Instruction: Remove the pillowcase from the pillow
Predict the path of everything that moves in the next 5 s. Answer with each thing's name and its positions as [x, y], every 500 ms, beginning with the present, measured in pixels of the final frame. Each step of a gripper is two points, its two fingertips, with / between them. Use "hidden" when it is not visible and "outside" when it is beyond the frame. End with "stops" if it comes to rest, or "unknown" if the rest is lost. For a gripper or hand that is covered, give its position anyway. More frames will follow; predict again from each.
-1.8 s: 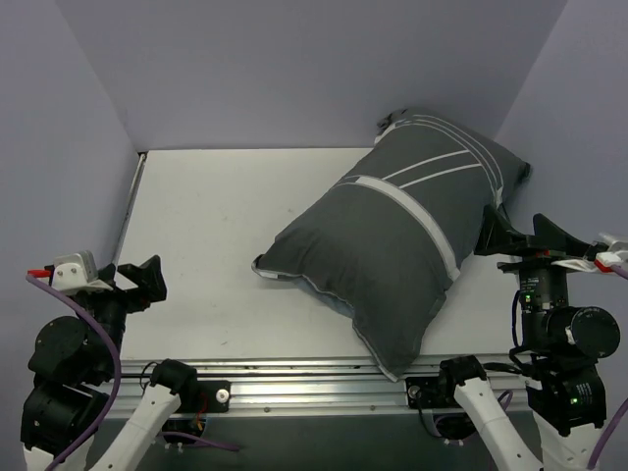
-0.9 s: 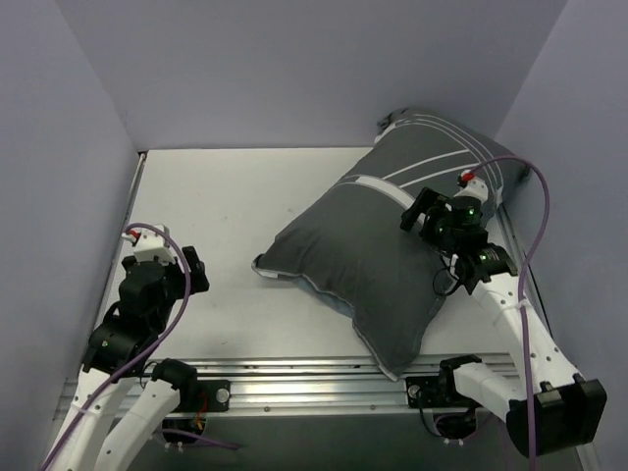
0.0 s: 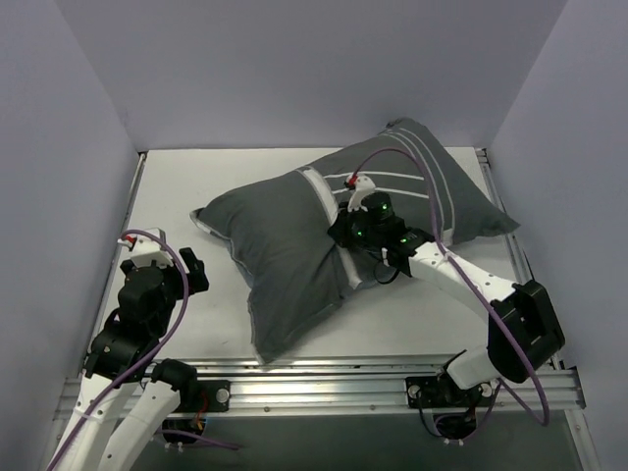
grey and blue pillowcase: [341, 224] [326, 233] [314, 240] [311, 244] [311, 248] [312, 250] [311, 251] [311, 252] [313, 247] [314, 233] [294, 244]
robot's left gripper: [166, 269]/[202, 262] [175, 266]/[210, 261] [199, 186]/[233, 181] [219, 208]/[248, 199] [239, 254]/[267, 246] [232, 255]/[262, 249] [240, 242]/[270, 233] [237, 265]/[262, 250] [238, 265]/[262, 250] [257, 253]/[284, 241] [211, 278]/[240, 264]
robot's right gripper: [328, 234]/[331, 233] [279, 264]/[302, 251] [360, 239]/[393, 245] [365, 251]/[398, 259] [352, 204]/[381, 212] [371, 180]/[402, 189] [364, 200]/[389, 210] [344, 213]/[365, 219] [339, 206]/[341, 206] [313, 165]/[315, 164] [253, 254]/[254, 252]

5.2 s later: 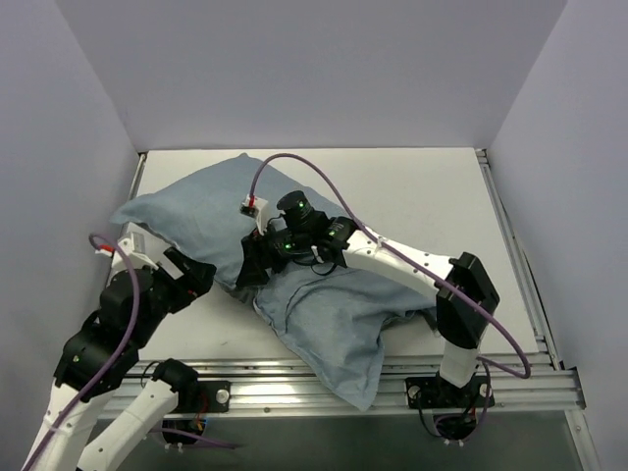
grey and blue pillowcase: [278, 259] [281, 267] [277, 267] [266, 250] [262, 244] [257, 242] [254, 236] [251, 229] stops
robot's left gripper: [186, 282]/[215, 266] [185, 278]/[217, 264] [207, 285]/[236, 270] [195, 255]/[220, 236] [208, 233]/[236, 226] [239, 253]/[268, 258] [253, 241]/[283, 248] [278, 224]/[309, 239] [292, 217]/[316, 231] [295, 218]/[316, 232] [289, 212]/[304, 221]
robot's right gripper: [238, 282]/[248, 269] [258, 247]/[285, 226] [317, 265]/[348, 255] [290, 237]/[322, 230] [295, 227]/[331, 222] [345, 258]/[382, 259] [340, 249]/[375, 252] [342, 236]/[376, 239] [348, 231]/[382, 235] [346, 233]/[380, 237] [342, 235]/[376, 238]

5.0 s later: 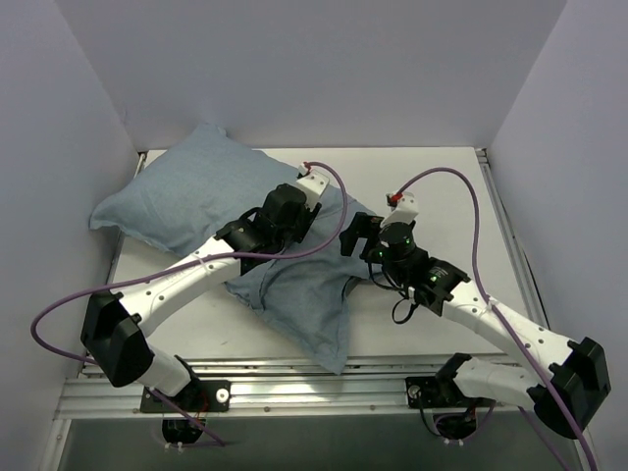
grey and blue pillowcase: [251, 229] [251, 229] [251, 229] [251, 230] [251, 232] [251, 232] [263, 235] [263, 235] [258, 235] stops
white pillow: hidden hidden [247, 222] [247, 222] [247, 222] [247, 222] [260, 224] [261, 224] [256, 224] stops
robot's left gripper: [288, 211]/[303, 220] [274, 207]/[290, 214] [267, 206]/[283, 211] [266, 210]/[281, 214] [263, 208]/[279, 212] [263, 209]/[279, 213] [271, 210]/[287, 214] [268, 207]/[294, 214] [310, 207]/[339, 222] [317, 222]/[348, 237] [321, 239]/[352, 252]
robot's right gripper: [341, 235]/[375, 239] [319, 219]/[353, 222] [321, 222]/[332, 223] [365, 250]/[367, 251] [374, 250]/[389, 256] [327, 214]/[358, 223] [378, 257]/[390, 264] [366, 255]/[368, 256] [355, 253]/[357, 253] stops

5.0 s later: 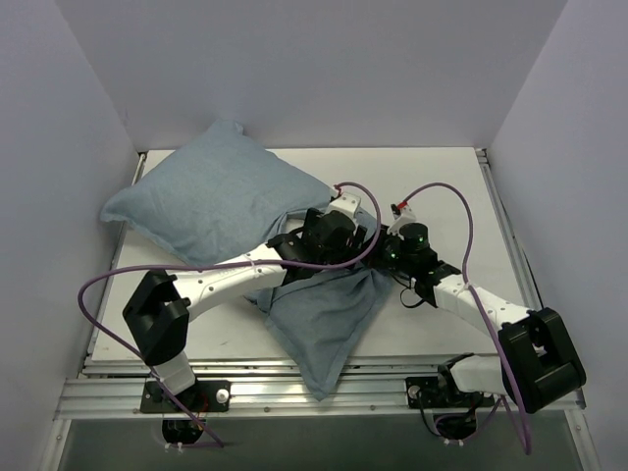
grey and blue pillowcase: [257, 235] [255, 234] [253, 232] [251, 231] [245, 227] [239, 224] [238, 223] [236, 221] [234, 216] [233, 206] [231, 214]
white pillow: [255, 224] [253, 222] [251, 219] [249, 216] [243, 211] [238, 207] [238, 206] [236, 203] [230, 195] [222, 192] [222, 200]
robot's left gripper: [321, 240]/[351, 253] [332, 245]/[332, 245] [303, 241]/[303, 241] [284, 230]/[284, 230] [299, 215]/[299, 215] [303, 218]/[303, 218] [302, 218]/[302, 218] [301, 210]/[301, 210] [301, 185]/[301, 185] [283, 155]/[283, 155] [294, 176]/[294, 176]
robot's right gripper: [353, 251]/[355, 251] [349, 245]/[351, 245] [369, 239]/[371, 239] [367, 248]/[369, 249] [357, 242]/[373, 243] [305, 267]/[329, 248] [284, 285]/[296, 269] [292, 292]/[294, 289] [311, 314]/[313, 311] [311, 355]/[313, 351] [333, 260]/[355, 256]

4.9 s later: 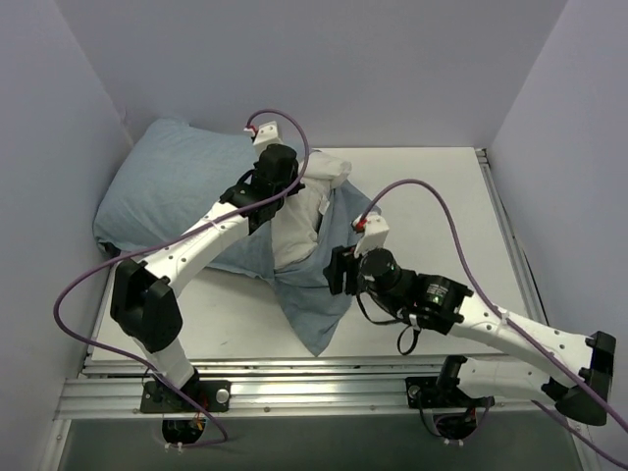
grey and blue pillowcase: [231, 214] [232, 216] [234, 216] [238, 213] [244, 211] [245, 214] [249, 221] [257, 229] [259, 229] [263, 220] [263, 220]
white pillow: [222, 200] [224, 201] [226, 201] [231, 198] [240, 198] [246, 205] [258, 216] [258, 226] [260, 227] [265, 218] [265, 218]
robot's left gripper: [292, 175]/[292, 175] [297, 183]/[297, 183] [300, 187]/[300, 187] [310, 181]/[310, 181] [319, 168]/[319, 168] [323, 160]/[323, 160] [319, 174]/[327, 173] [258, 192]/[290, 185] [215, 254]/[242, 237] [223, 235]/[247, 217] [258, 256]/[285, 258]
robot's right gripper: [325, 271]/[347, 264] [332, 242]/[353, 245] [319, 241]/[337, 244] [321, 264]/[324, 264] [343, 275]/[345, 275] [349, 280]/[351, 280] [343, 269]/[357, 269] [340, 259]/[372, 252] [314, 276]/[348, 265] [309, 283]/[342, 270] [323, 273]/[359, 265]

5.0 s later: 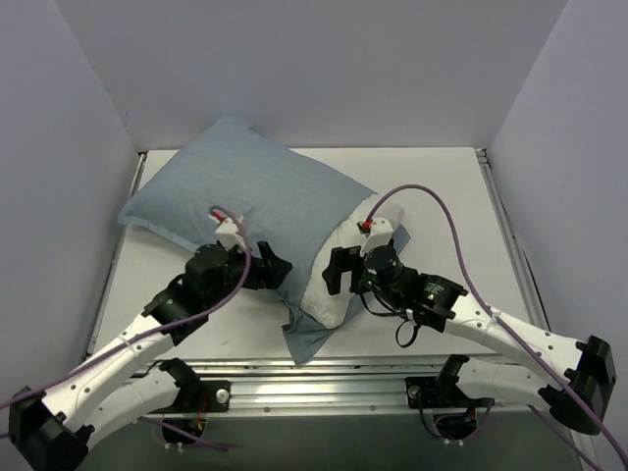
grey and blue pillowcase: [263, 220] [263, 220] [263, 219] [265, 219] [270, 220] [251, 213] [249, 208] [248, 219] [254, 214] [281, 211] [349, 207]
white pillow: [265, 218] [265, 218] [266, 217] [270, 216] [280, 216] [259, 201] [261, 198] [262, 226] [273, 241] [278, 244] [320, 225]
robot's left gripper: [264, 260]/[291, 264] [282, 267]/[310, 278] [283, 267]/[309, 276] [270, 260]/[274, 260] [257, 252]/[260, 251] [276, 253]/[278, 253] [255, 253]/[255, 253] [219, 278]/[240, 265] [203, 283]/[229, 266] [209, 268]/[238, 255] [233, 190]/[260, 174]
robot's right gripper: [323, 273]/[359, 265] [312, 276]/[344, 269] [324, 273]/[327, 272] [333, 266]/[336, 265] [339, 239]/[342, 238] [306, 211]/[309, 210] [304, 205]/[307, 205] [302, 275]/[314, 260] [308, 219]/[338, 204] [269, 296]/[286, 274] [282, 250]/[306, 240]

